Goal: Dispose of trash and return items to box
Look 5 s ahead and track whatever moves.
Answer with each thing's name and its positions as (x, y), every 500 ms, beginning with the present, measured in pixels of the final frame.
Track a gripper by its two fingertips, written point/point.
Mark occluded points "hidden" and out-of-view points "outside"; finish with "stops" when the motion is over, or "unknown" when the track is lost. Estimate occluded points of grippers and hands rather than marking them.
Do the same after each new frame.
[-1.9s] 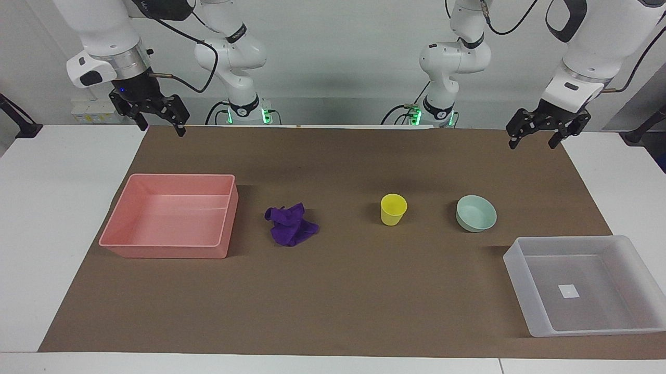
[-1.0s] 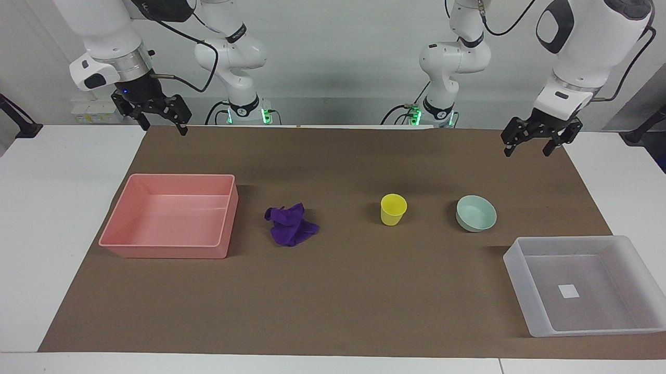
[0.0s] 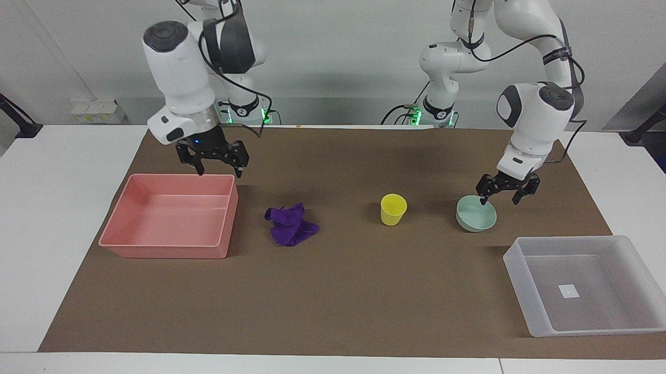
purple cloth: (291, 224) (291, 224) (292, 226) (293, 227) (291, 223) (271, 197) (223, 174) (189, 194) (184, 213) (186, 216) (188, 217)
pale green bowl: (476, 213) (476, 213) (476, 212) (496, 214) (540, 237) (576, 278) (562, 285) stops
robot's left gripper: (480, 209)/(509, 208) (476, 217)/(499, 216) (487, 217)/(488, 217) (515, 212)/(516, 212) (571, 239)/(573, 239) (599, 279)/(600, 279) (579, 283)/(580, 283) (571, 285)/(588, 283) (553, 258)/(590, 257) (481, 218)/(516, 220) (424, 211)/(454, 215)
robot's right gripper: (219, 186)/(253, 188) (259, 224)/(291, 223) (274, 234)/(303, 232) (274, 231)/(303, 229) (283, 229)/(291, 229) (270, 198)/(274, 198) (216, 175)/(221, 176) (173, 198)/(177, 199) (180, 216)/(184, 217) (178, 221)/(184, 221) (161, 215)/(189, 217)

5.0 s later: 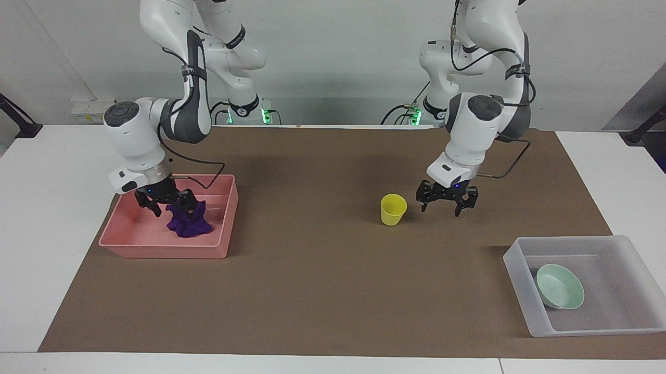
yellow cup: (393, 209) (393, 209) (393, 209) (426, 216) (502, 235) (560, 256) (567, 273) (560, 280) stops
robot's left gripper: (424, 211)/(455, 215) (398, 207)/(426, 211) (397, 212)/(406, 213) (428, 214)/(429, 214) (523, 234)/(524, 234) (581, 258)/(582, 258) (577, 275)/(578, 275) (569, 278)/(582, 273) (549, 245)/(581, 243) (495, 201)/(531, 205) (512, 160)/(550, 162)
robot's right gripper: (161, 216)/(189, 217) (179, 194)/(210, 197) (156, 149)/(191, 153) (150, 129)/(185, 134) stops

